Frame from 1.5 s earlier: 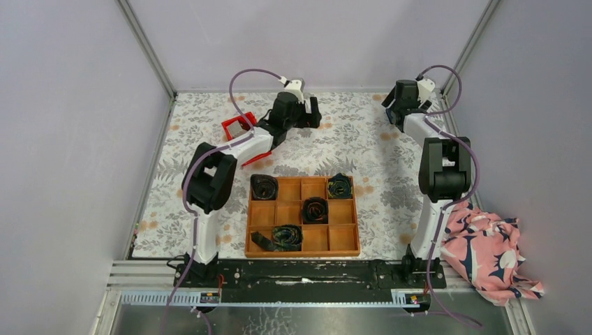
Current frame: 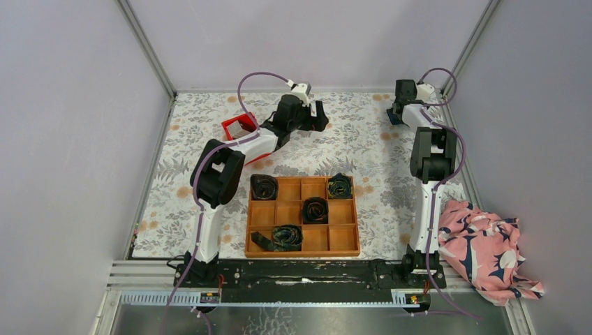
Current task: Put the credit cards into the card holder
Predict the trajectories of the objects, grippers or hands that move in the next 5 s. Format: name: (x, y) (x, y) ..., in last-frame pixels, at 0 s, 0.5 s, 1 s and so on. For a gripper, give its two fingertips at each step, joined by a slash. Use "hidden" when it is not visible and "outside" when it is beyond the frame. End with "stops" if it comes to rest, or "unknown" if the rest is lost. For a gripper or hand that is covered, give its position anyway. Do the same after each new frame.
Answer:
navy blue card holder: (396, 116) (391, 117) (385, 119) (380, 120) (347, 145) (339, 144) stops
robot's left gripper: (306, 116)/(325, 119) (304, 121)/(324, 123) (303, 116)/(323, 118) (301, 114)/(321, 115) (306, 119)/(325, 123) (317, 140)/(330, 147) (319, 144)/(330, 150) (317, 144)/(331, 150) (316, 132)/(330, 137) (313, 134)/(321, 137) (315, 138)/(320, 139)
robot's right gripper: (401, 114)/(413, 122) (405, 116)/(410, 119) (402, 118)/(402, 118) (386, 125)/(386, 125) (349, 153)/(349, 153) (345, 147)/(345, 147) (344, 147)/(344, 147) (341, 146)/(351, 145) (352, 142)/(354, 142) (353, 145)/(353, 145) (348, 139)/(349, 139)

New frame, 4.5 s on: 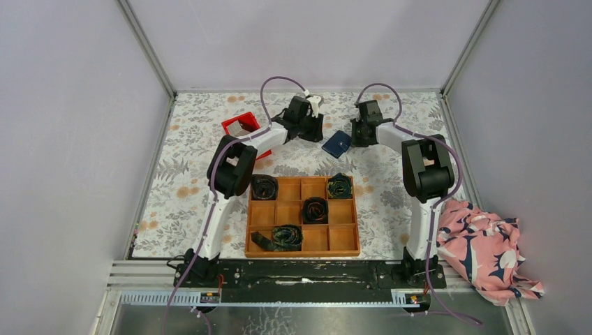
robot's left gripper: (313, 135)/(321, 137) (316, 138)/(320, 139) (314, 144)/(318, 145) (315, 142)/(318, 143) (315, 142)/(319, 142) (315, 141)/(320, 142) (316, 141)/(325, 142) (321, 138)/(332, 139) (323, 142)/(329, 143) (326, 138)/(326, 138) (325, 138)/(325, 138)
robot's right gripper: (353, 145)/(353, 145) (348, 139)/(349, 139) (346, 139)/(354, 139) (338, 136)/(348, 135) (331, 142)/(343, 139) (334, 142)/(343, 140) (337, 141)/(342, 140) (339, 141)/(341, 140) (339, 141)/(341, 141) (340, 140)/(342, 140) (346, 142)/(347, 142)

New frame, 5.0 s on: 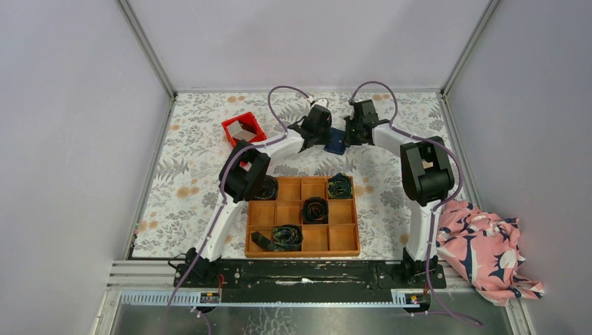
red plastic bin: (246, 139) (246, 139) (246, 139) (246, 139) (246, 139) (246, 139) (246, 139) (246, 139) (247, 138) (255, 140) (265, 142)
black credit card: (247, 127) (247, 127) (247, 127) (247, 127) (247, 127) (247, 127) (247, 127) (247, 127) (247, 126) (255, 128) (265, 130)
light grey credit card: (242, 131) (242, 131) (242, 131) (242, 131) (242, 131) (242, 131) (242, 131) (242, 131) (242, 131) (250, 133) (259, 135)
robot's left gripper: (325, 138)/(325, 138) (323, 140)/(323, 140) (305, 143)/(319, 142) (273, 138)/(292, 131) (237, 156)/(252, 142) (219, 156)/(231, 139) (216, 156)/(223, 141) (217, 157)/(222, 143) (218, 156)/(223, 142) (218, 160)/(224, 146) (222, 163)/(227, 150)
robot's right gripper: (346, 142)/(346, 142) (354, 149)/(354, 149) (360, 153)/(367, 153) (346, 135)/(357, 135) (304, 124)/(315, 121) (274, 124)/(285, 119) (254, 125)/(266, 118) (256, 135)/(268, 127) (262, 144)/(270, 138) (271, 141)/(274, 139) (286, 148)/(288, 147)

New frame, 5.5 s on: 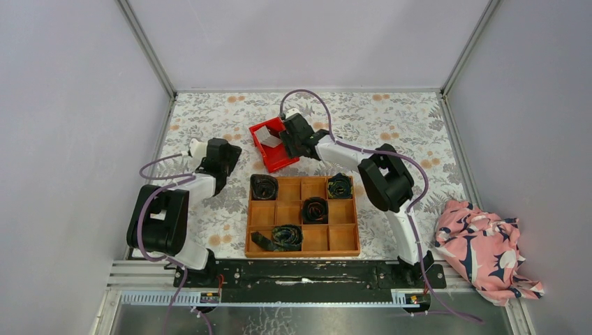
robot's left gripper: (232, 160)/(239, 147) (234, 157)/(240, 145) (239, 153)/(245, 143) (243, 151)/(249, 142) (245, 150)/(251, 142) (245, 150)/(251, 142) stops
robot's right gripper: (291, 152)/(302, 147) (282, 134)/(296, 127) (266, 130)/(278, 123) (263, 135)/(274, 129) (264, 131)/(274, 128) (264, 131)/(271, 129) (266, 131)/(271, 130) (265, 128)/(269, 127) (267, 132)/(275, 130) (262, 126)/(272, 123) (264, 133)/(273, 131)

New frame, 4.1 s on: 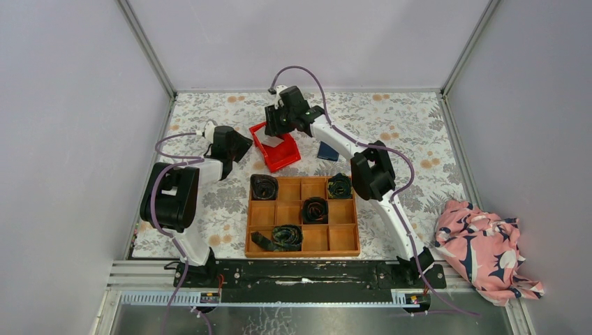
black credit card: (275, 132) (275, 132) (275, 132) (275, 132) (275, 132) (275, 131) (276, 130) (277, 129) (279, 124) (295, 133) (304, 144)
robot's left gripper: (245, 148)/(251, 140) (246, 148)/(252, 140) (248, 146)/(253, 140) (249, 146)/(254, 140) (249, 146)/(254, 140) (249, 147)/(254, 140) (249, 147)/(255, 141) (241, 142)/(248, 134) (239, 126)/(248, 118) (277, 121)/(285, 120) (294, 131)/(299, 134)
robot's right gripper: (266, 133)/(275, 130) (262, 129)/(272, 126) (265, 133)/(272, 131) (265, 132)/(269, 131) (265, 131)/(269, 131) (268, 128)/(270, 128) (275, 127)/(275, 127) (277, 126)/(277, 126) (281, 116)/(281, 116) (307, 130)/(307, 130) (311, 139)/(311, 139)

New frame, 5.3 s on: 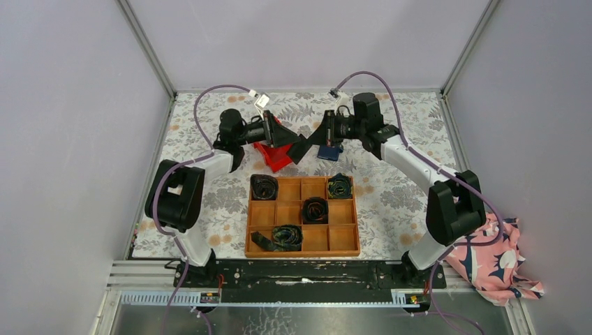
black credit card: (299, 149) (301, 149) (303, 147) (306, 140) (309, 133) (309, 134) (311, 135) (314, 134) (318, 131) (325, 125) (332, 121)
robot's left gripper: (298, 134)/(300, 137) (300, 140)/(301, 141) (300, 138)/(300, 138) (298, 130)/(298, 130) (302, 126)/(302, 126) (305, 129)/(305, 129) (306, 126)/(306, 126) (310, 128)/(310, 128) (309, 128)/(311, 126) (305, 124)/(310, 120) (313, 123)/(317, 121)
robot's right gripper: (308, 141)/(308, 141) (311, 140)/(311, 140) (311, 135)/(313, 135) (316, 135)/(320, 136) (318, 135)/(322, 136) (318, 134)/(321, 135) (317, 137)/(320, 138) (315, 139)/(316, 139) (314, 137)/(314, 137) (327, 125)/(327, 125) (332, 135)/(332, 135)

